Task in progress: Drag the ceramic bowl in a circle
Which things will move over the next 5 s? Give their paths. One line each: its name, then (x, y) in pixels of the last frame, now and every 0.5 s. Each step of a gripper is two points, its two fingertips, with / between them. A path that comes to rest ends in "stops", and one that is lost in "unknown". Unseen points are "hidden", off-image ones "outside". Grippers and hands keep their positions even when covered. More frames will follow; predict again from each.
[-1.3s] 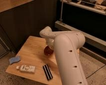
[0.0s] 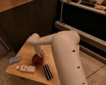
brown ceramic bowl: (38, 59) (32, 59) (27, 58) (25, 57) hidden hidden (24, 47) (28, 45) (28, 45) (30, 44) (39, 41)
robot's right gripper: (42, 56)/(42, 56) (36, 56)/(37, 55) (31, 55)/(31, 55) (28, 53)/(28, 52) (25, 48)/(26, 48) (24, 45)/(25, 44) (25, 42)/(25, 42) (33, 43)/(34, 43) (33, 43)/(33, 43) (37, 41)/(37, 41) (46, 38)/(46, 38)

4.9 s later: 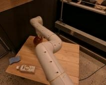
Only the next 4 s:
brown ceramic bowl: (38, 41) (46, 44) (49, 48) (46, 52) (42, 56) (36, 59) (31, 59) (30, 58) (29, 58)
robot's right gripper: (44, 37)/(44, 37) (52, 41)/(52, 41) (54, 46)/(54, 46) (49, 50)/(49, 50) (45, 54)/(46, 54) (39, 55)/(39, 55) (35, 55)/(35, 54) (33, 54)/(34, 54) (30, 56)/(37, 52)

